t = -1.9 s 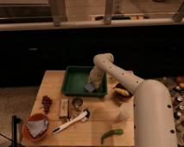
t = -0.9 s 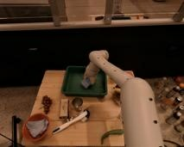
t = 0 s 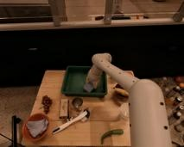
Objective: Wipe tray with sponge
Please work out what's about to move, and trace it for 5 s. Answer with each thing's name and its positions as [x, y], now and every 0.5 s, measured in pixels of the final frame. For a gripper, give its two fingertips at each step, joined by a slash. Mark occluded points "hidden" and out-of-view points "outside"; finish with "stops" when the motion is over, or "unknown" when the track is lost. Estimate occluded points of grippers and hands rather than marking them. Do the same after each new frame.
blue-grey sponge: [89, 87] [91, 84] [86, 82] [82, 86] [87, 87] [89, 85] [83, 85] [83, 88] [92, 87] [88, 84] [85, 84]
robot's right gripper: [89, 87]/[89, 87] [92, 84]/[91, 83] [87, 81]/[86, 81] [83, 86]/[82, 85] [88, 88]/[87, 87] [90, 84]/[89, 84] [84, 84]/[83, 84] [84, 88]/[83, 88] [92, 87]/[91, 86] [90, 82]/[89, 81] [85, 84]/[84, 83]

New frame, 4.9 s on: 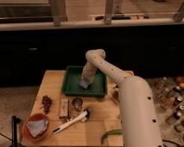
blue-grey sponge: [85, 83] [87, 87] [90, 85] stops
robot's right gripper: [85, 83]/[84, 82] [87, 87]/[86, 86] [90, 85]/[89, 85] [89, 84]/[88, 83] stops

